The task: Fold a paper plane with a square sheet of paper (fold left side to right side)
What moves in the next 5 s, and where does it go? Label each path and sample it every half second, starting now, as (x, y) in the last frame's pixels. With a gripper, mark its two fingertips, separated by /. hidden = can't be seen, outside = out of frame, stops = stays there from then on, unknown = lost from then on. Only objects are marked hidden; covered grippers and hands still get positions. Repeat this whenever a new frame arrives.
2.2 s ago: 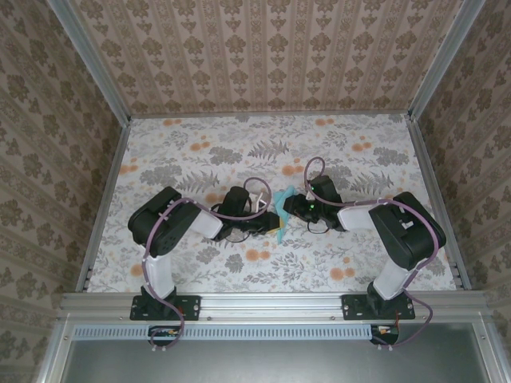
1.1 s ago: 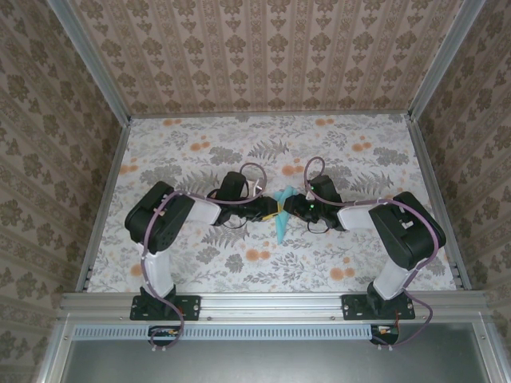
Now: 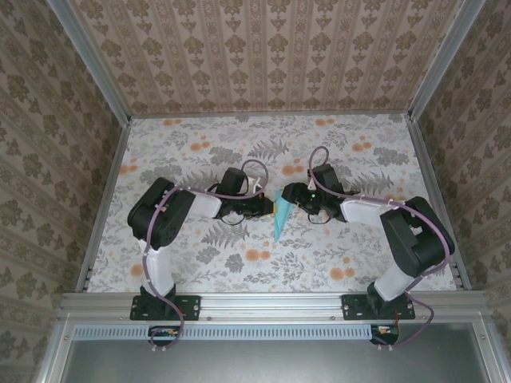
robot's right gripper: (283, 195)/(295, 202) (281, 198)/(293, 205) (280, 196)/(291, 204) (278, 195)/(290, 203) (278, 196)/(290, 203) (277, 196)/(290, 203) (277, 196)/(290, 203) (277, 196)/(290, 202) (282, 194)/(291, 198) (277, 192)/(285, 195) (278, 196)/(286, 199)

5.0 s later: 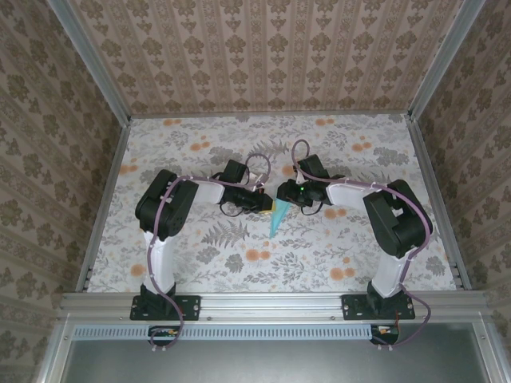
robot's left gripper: (274, 210)/(274, 210) (274, 210)/(275, 210) (274, 210)/(275, 210) (264, 211)/(269, 210) (272, 215)/(277, 214) (281, 218)/(286, 217) (277, 223)/(283, 223) (276, 225)/(281, 225) stops
robot's right gripper: (278, 196)/(286, 199) (280, 198)/(288, 200) (281, 200)/(289, 203) (281, 200)/(289, 203) (281, 200)/(289, 203) (281, 200)/(289, 203) (281, 201)/(289, 203) (281, 201)/(289, 203) (281, 201)/(289, 203) (285, 200)/(293, 203) (287, 209)/(288, 209)

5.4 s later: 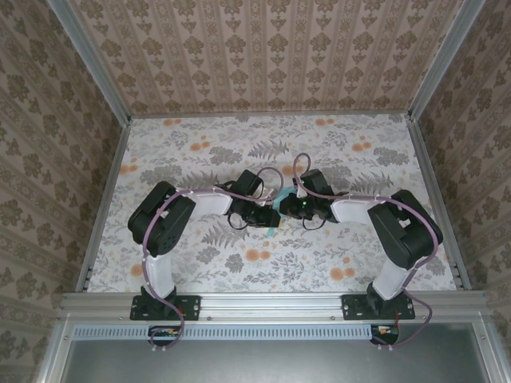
robot's right gripper: (279, 210)/(281, 210) (280, 211)/(281, 211) (281, 211)/(282, 211) (283, 209)/(285, 209) (288, 205)/(289, 206) (292, 202)/(293, 202) (295, 198)/(296, 199) (301, 191)/(302, 192) (301, 185)/(304, 186) (296, 175)/(305, 177) (302, 181)/(312, 184)

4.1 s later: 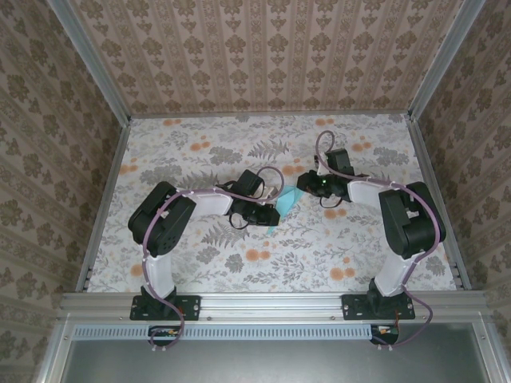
robot's left gripper: (275, 224)/(278, 225) (274, 225)/(277, 225) (270, 222)/(278, 223) (269, 218)/(279, 221) (271, 218)/(278, 219) (272, 217)/(279, 219) (271, 219)/(278, 220) (271, 219)/(278, 220) (271, 219)/(278, 220) (274, 215)/(283, 219) (280, 220)/(289, 225)
robot's right gripper: (296, 185)/(300, 186) (295, 173)/(304, 175) (303, 184)/(313, 188) (305, 188)/(315, 194) (299, 197)/(307, 202) (296, 200)/(304, 205) (296, 201)/(299, 203) (298, 199)/(301, 201) (303, 201)/(303, 201) stops

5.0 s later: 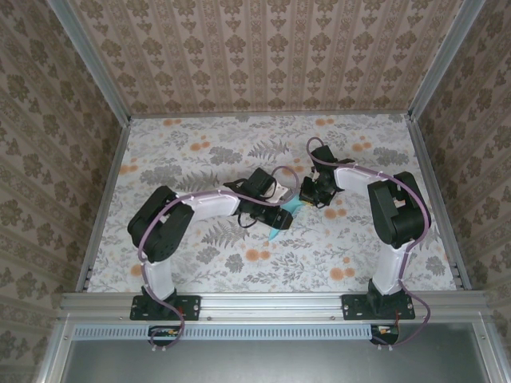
robot's left gripper: (280, 220)/(289, 225) (279, 222)/(281, 222) (278, 222)/(278, 223) (277, 222)/(277, 222) (280, 222)/(280, 222) (280, 221)/(280, 222) (280, 221)/(281, 221) (279, 221)/(281, 221) (275, 211)/(278, 212) (285, 224)/(287, 225) (282, 224)/(284, 225)
robot's right gripper: (303, 201)/(304, 201) (305, 200)/(307, 201) (309, 201)/(311, 202) (315, 188)/(320, 190) (288, 196)/(293, 197) (289, 199)/(294, 200) (292, 203)/(297, 204) stops

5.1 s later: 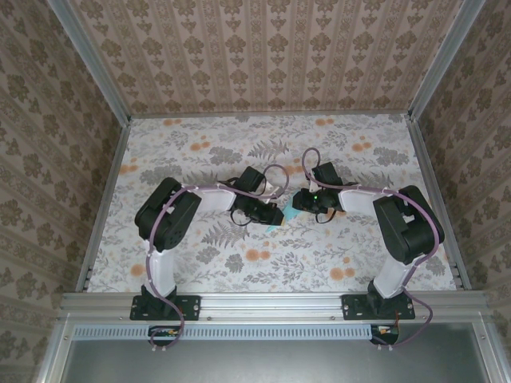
robot's left gripper: (281, 224)/(283, 224) (280, 226)/(282, 226) (275, 231)/(276, 231) (266, 236)/(268, 236) (284, 219)/(286, 219) (281, 223)/(284, 223) (281, 223)/(284, 223) (281, 223)/(283, 223) (282, 221)/(286, 222) (260, 192)/(269, 194) (240, 199)/(252, 201)
robot's right gripper: (295, 205)/(301, 206) (295, 205)/(301, 206) (295, 205)/(301, 207) (295, 205)/(301, 206) (295, 205)/(301, 206) (295, 205)/(301, 206) (301, 202)/(307, 204) (310, 198)/(316, 201) (317, 193)/(325, 197) (317, 192)/(329, 198) (287, 200)/(302, 206)

